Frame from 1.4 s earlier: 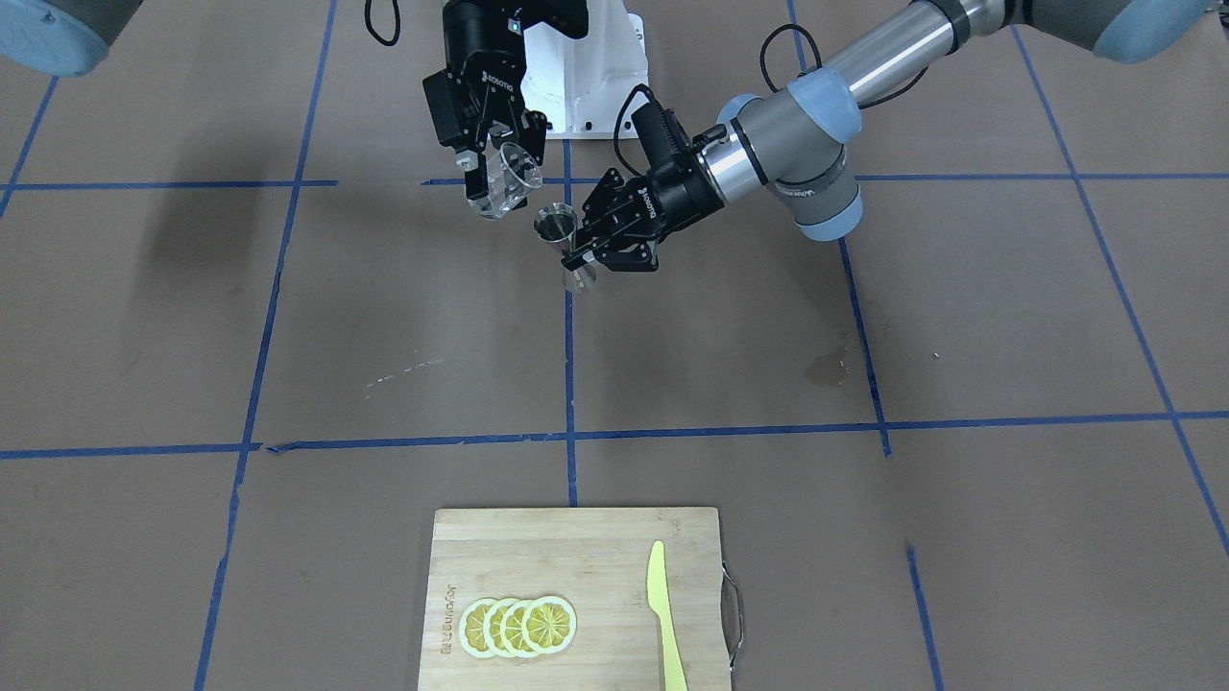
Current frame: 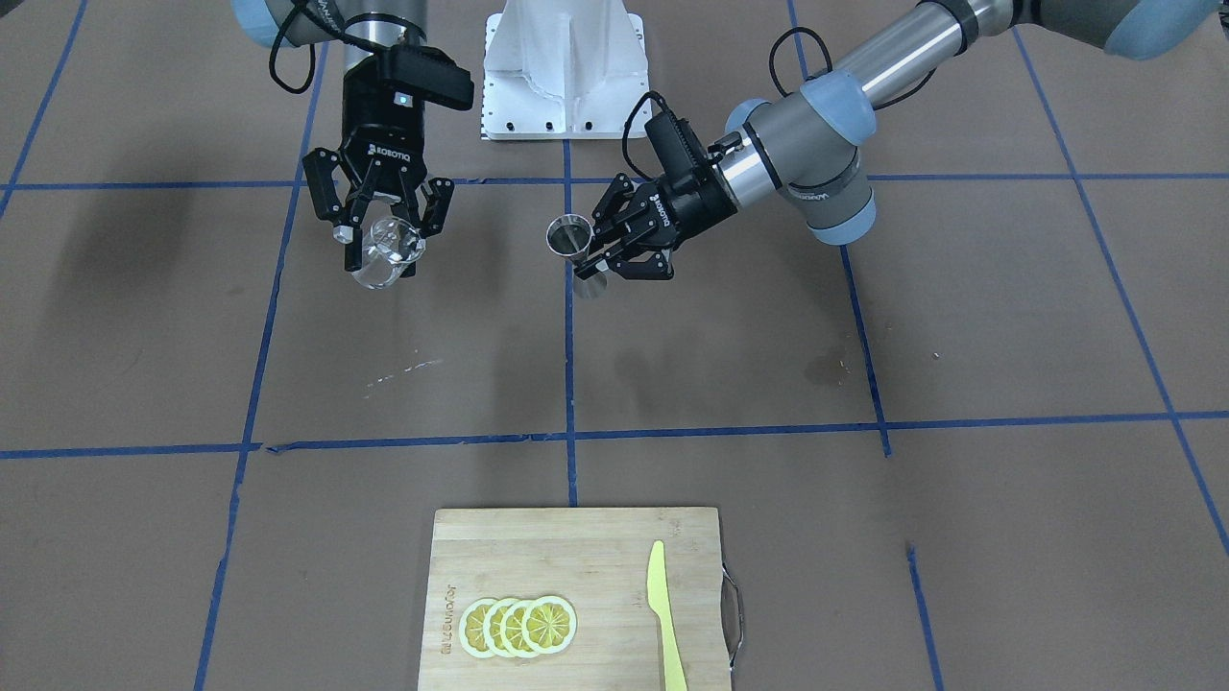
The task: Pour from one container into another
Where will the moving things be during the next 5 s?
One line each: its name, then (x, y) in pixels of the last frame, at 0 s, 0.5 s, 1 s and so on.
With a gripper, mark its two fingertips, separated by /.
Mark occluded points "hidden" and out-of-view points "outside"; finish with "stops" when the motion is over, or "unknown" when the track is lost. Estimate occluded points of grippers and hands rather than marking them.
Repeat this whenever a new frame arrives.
small clear glass measuring cup: (386, 251) (378, 255) (370, 258) stops
steel double-cone jigger: (578, 253) (649, 253) (720, 252) (787, 250) (838, 241) (881, 237) (916, 239) (951, 241) (958, 244) (953, 248) (942, 251)
robot's left gripper: (578, 274)/(572, 260) (635, 283)/(628, 269) (713, 276)/(705, 262) (783, 271)/(774, 258) (825, 264)/(815, 251) (898, 248)/(887, 235) (960, 258)/(945, 246) (962, 260)/(947, 251) (951, 266)/(936, 258) stops
robot's right gripper: (401, 276)/(353, 270) (382, 286)/(333, 281) stops

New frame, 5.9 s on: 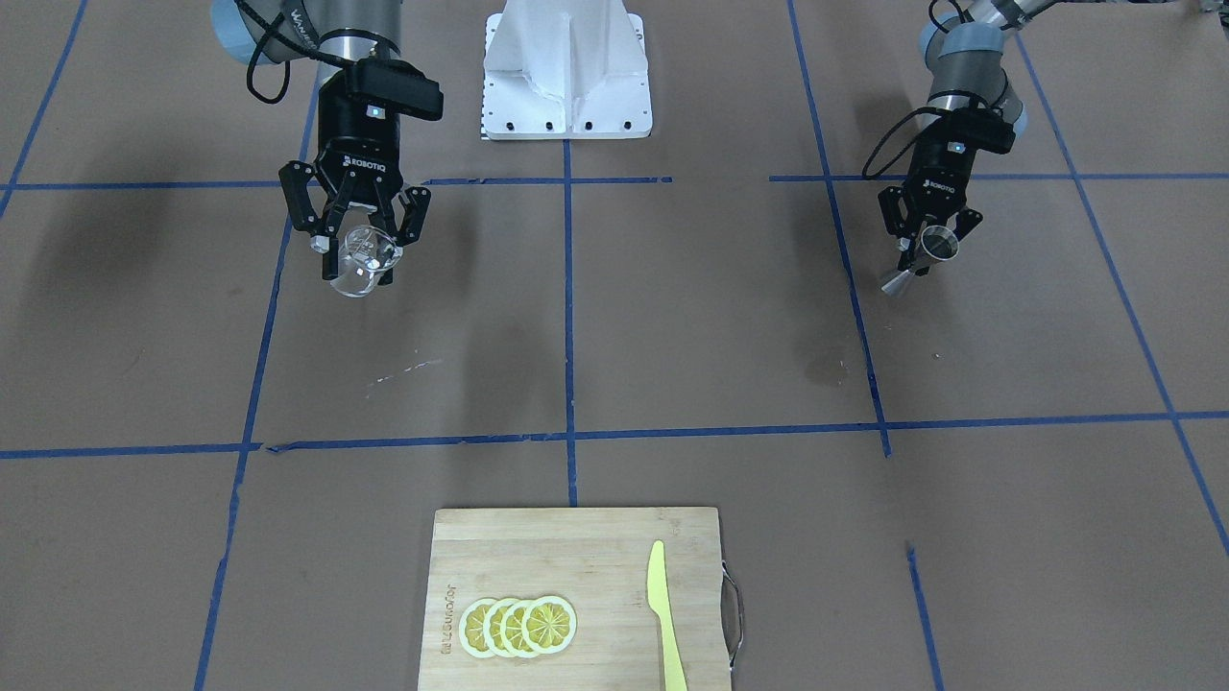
steel double-cone jigger: (922, 257) (913, 259) (904, 261) (896, 263) (894, 261) stops
robot's left gripper: (919, 276)/(904, 272) (906, 279)/(891, 275) (893, 281)/(879, 277) (892, 280)/(877, 276) (896, 280)/(882, 276) (894, 277)/(879, 273) (889, 275)/(875, 271) stops

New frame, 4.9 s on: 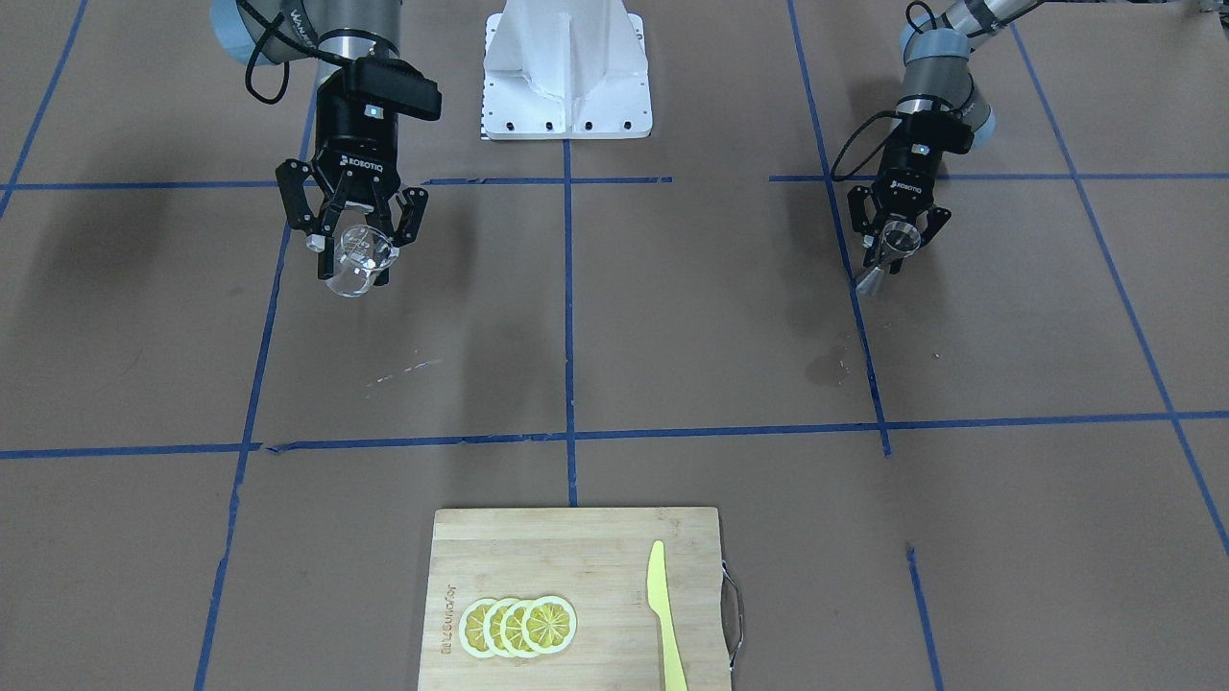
small clear glass measuring cup: (359, 261) (359, 261) (359, 261) (359, 261) (359, 261) (358, 261) (357, 261) (357, 261) (357, 260) (357, 259) (335, 264)
robot's left gripper: (891, 274)/(870, 268) (915, 270)/(863, 257) (934, 257)/(870, 241) (941, 240)/(876, 220) (941, 230)/(873, 201) (995, 256)/(922, 221) (1140, 323)/(1049, 289) outside/(1208, 339) outside outside outside

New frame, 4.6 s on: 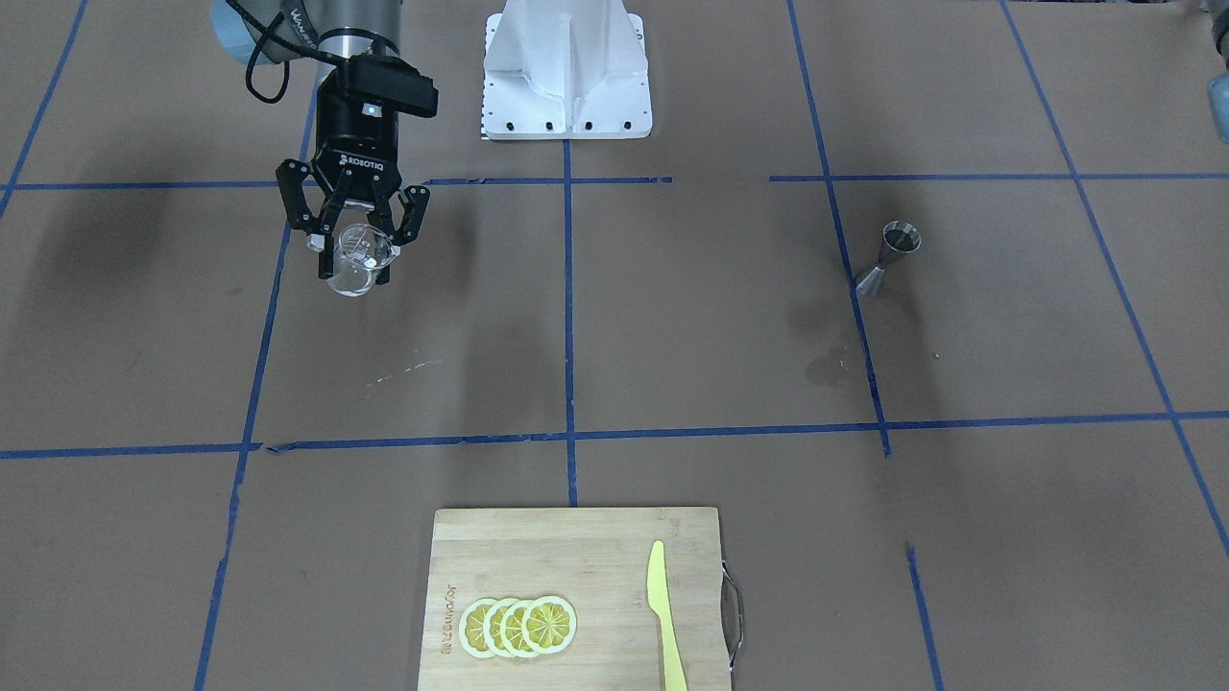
small clear glass measuring cup: (357, 259) (325, 266) (293, 273) (266, 283) (239, 293) (240, 293) (241, 293) (238, 294) (235, 296) (241, 296) (247, 296)
robot's right gripper: (375, 284)/(325, 278) (375, 283)/(324, 278) (321, 297)/(270, 298) (263, 309)/(216, 311) (255, 318)/(214, 321) (262, 317)/(224, 319) (270, 311)/(233, 313) (268, 314)/(231, 316) (272, 313)/(216, 315) (285, 308)/(215, 311) (283, 313)/(225, 315)

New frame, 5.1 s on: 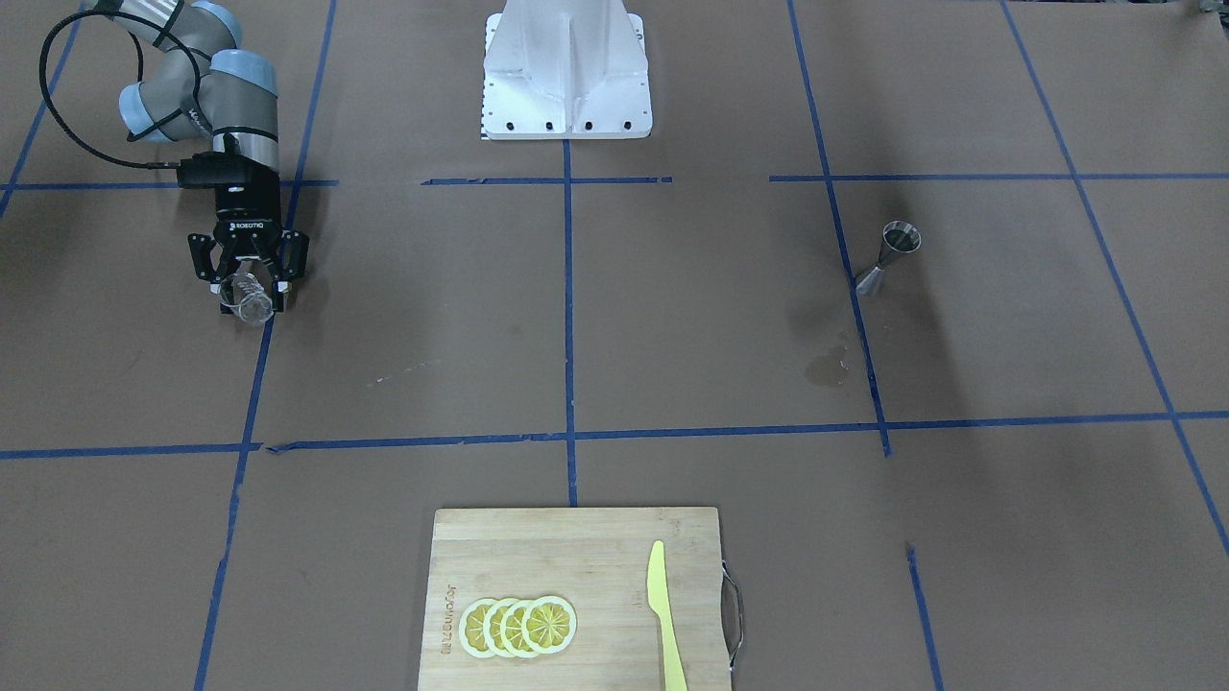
robot's right gripper: (280, 315)/(228, 317) (285, 311)/(216, 313) (285, 294)/(213, 298) (285, 287)/(208, 293) (233, 348)/(152, 353) (97, 377)/(4, 386) outside outside outside outside outside

